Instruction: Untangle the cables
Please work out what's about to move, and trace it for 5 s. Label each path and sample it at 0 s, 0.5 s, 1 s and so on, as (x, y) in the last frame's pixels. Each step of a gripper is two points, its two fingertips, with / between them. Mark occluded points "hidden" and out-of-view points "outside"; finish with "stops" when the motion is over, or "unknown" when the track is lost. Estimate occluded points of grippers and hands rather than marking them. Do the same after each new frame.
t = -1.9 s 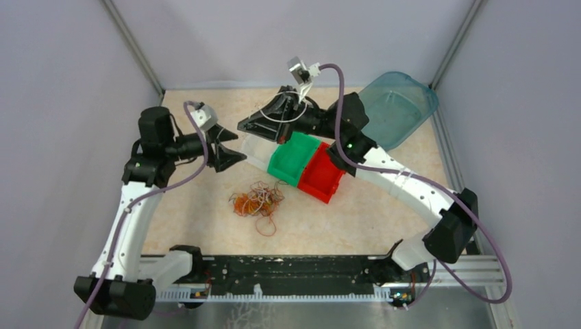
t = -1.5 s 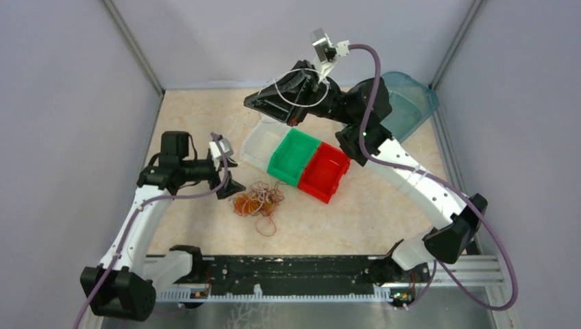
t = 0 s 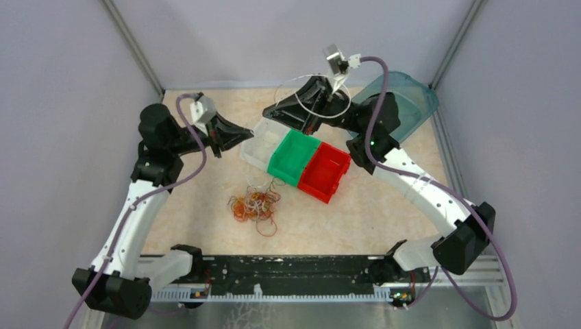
white cable: (305, 100) (279, 136) (261, 136) (260, 133) (262, 99) (259, 71) (258, 83) (265, 92) (268, 117) (268, 132) (268, 139)
robot's left gripper: (254, 134)/(254, 134) (246, 110)/(246, 110) (242, 91)/(242, 91) (240, 87)/(240, 87) (227, 99)/(242, 126) (233, 127)/(247, 151) (222, 120)/(239, 148) (220, 127)/(237, 153) (198, 109)/(225, 126) (197, 105)/(225, 119) (203, 104)/(229, 119)
robot's right gripper: (263, 111)/(263, 111) (262, 137)/(262, 136) (239, 158)/(241, 154) (233, 150)/(233, 150) (239, 92)/(239, 92) (236, 56)/(236, 56) (252, 80)/(252, 80) (272, 92)/(272, 92) (268, 101)/(268, 101) (261, 125)/(261, 125) (276, 136)/(276, 136)

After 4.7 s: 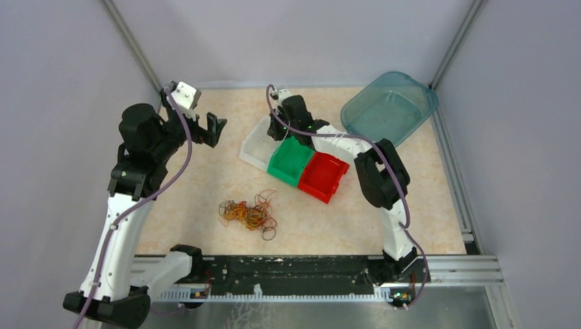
robot's left gripper: (198, 104)/(225, 119) (206, 104)/(230, 116) (220, 100)/(235, 107) (238, 114)/(247, 123) (250, 123)/(250, 123) (243, 104)/(243, 104) (254, 112)/(254, 112) (267, 128)/(267, 128) (261, 125)/(261, 125) (263, 124)/(263, 124) (267, 129)/(267, 129)
robot's right gripper: (268, 133)/(268, 133) (278, 134)/(278, 134) (276, 134)/(276, 134) (269, 138)/(269, 138) (265, 132)/(265, 132) (271, 131)/(271, 131) (286, 123)/(286, 123) (290, 120)/(290, 120) (274, 125)/(274, 125) (271, 141)/(271, 141) (264, 131)/(278, 130)

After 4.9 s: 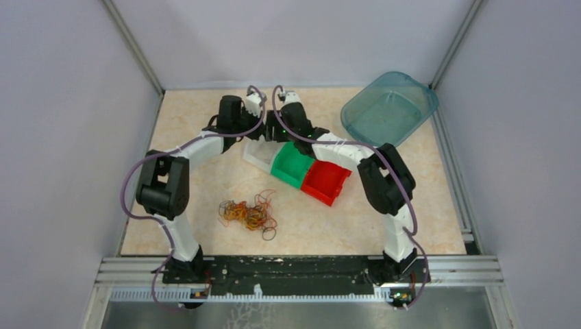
robot's left gripper: (267, 129)/(267, 129) (264, 133)/(269, 135) (257, 123)/(269, 129) (250, 117)/(263, 124) (209, 108)/(225, 114) (220, 136)/(231, 142) (230, 134)/(238, 137) (244, 122)/(248, 122) (242, 121)/(249, 121) (247, 129)/(252, 127) (254, 122)/(256, 121)
robot's right gripper: (263, 132)/(276, 131) (276, 115)/(291, 115) (268, 123)/(275, 124) (269, 129)/(278, 130) (267, 122)/(267, 122) (273, 137)/(273, 137) (274, 136)/(274, 136) (272, 138)/(272, 138) stops

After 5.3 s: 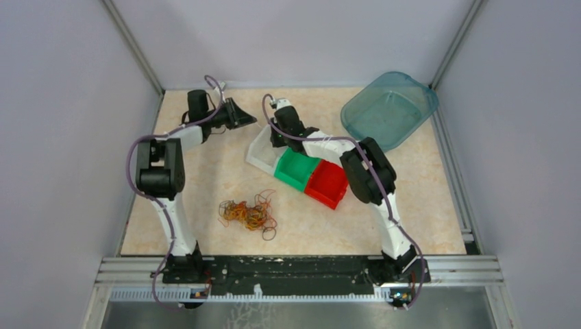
robot's left gripper: (256, 120)/(257, 120) (255, 121)/(259, 120) (261, 121)/(261, 121) (272, 121)/(272, 121) (273, 136)/(273, 136) (268, 139)/(269, 139) (261, 129)/(276, 140) (235, 103)/(253, 114) (191, 107)/(212, 111) (193, 133)/(211, 138) (190, 138)/(208, 142)
robot's right gripper: (271, 140)/(271, 140) (270, 139)/(270, 139) (271, 135)/(277, 134) (287, 111)/(294, 112) (283, 111)/(287, 113) (276, 130)/(280, 131) (275, 127)/(278, 127) (274, 123)/(279, 124) (273, 113)/(287, 110) (245, 201)/(249, 186) (232, 215)/(233, 206)

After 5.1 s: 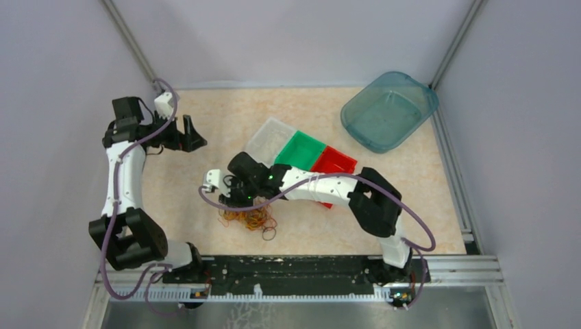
tangle of orange, yellow and brown cables: (249, 215) (248, 214) (234, 178) (234, 190) (229, 190) (222, 188) (225, 193) (222, 187) (219, 181) (217, 172) (224, 176)
robot's left gripper: (187, 137)/(205, 141) (195, 144)/(211, 150) (215, 154)/(220, 167) (218, 154)/(222, 172) (224, 160)/(226, 173) (226, 167)/(226, 167) (224, 163)/(224, 163) (223, 157)/(223, 157) (220, 150)/(220, 150) (214, 132)/(214, 132) (224, 143)/(224, 143)
robot's right gripper: (230, 210)/(231, 207) (227, 189)/(227, 189) (225, 148)/(225, 148) (215, 146)/(215, 146) (199, 138)/(199, 138) (198, 135)/(198, 135) (219, 161)/(225, 150) (226, 169)/(231, 156) (233, 177)/(233, 177) (263, 193)/(263, 192) (219, 147)/(224, 138)

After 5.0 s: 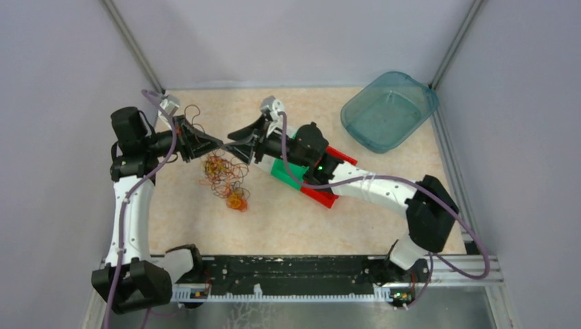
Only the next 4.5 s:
tangle of orange, yellow and brown cables: (224, 176) (224, 176) (225, 175) (225, 175) (224, 174) (228, 173) (230, 170) (227, 166) stops
robot's left gripper: (223, 143)/(223, 143) (224, 142)/(224, 142) (226, 142)/(226, 142) (226, 140)/(226, 140) (226, 138)/(226, 138) (225, 135)/(225, 135) (216, 117)/(216, 117) (204, 107)/(204, 107) (175, 100)/(175, 100) (167, 100)/(167, 100)
robot's right gripper: (222, 146)/(227, 137) (213, 149)/(217, 140) (236, 171)/(242, 161) (212, 172)/(215, 165) (213, 180)/(218, 172) (226, 177)/(226, 177) (250, 194)/(250, 194) (274, 206)/(274, 206) (290, 212)/(290, 212) (293, 205)/(293, 205)

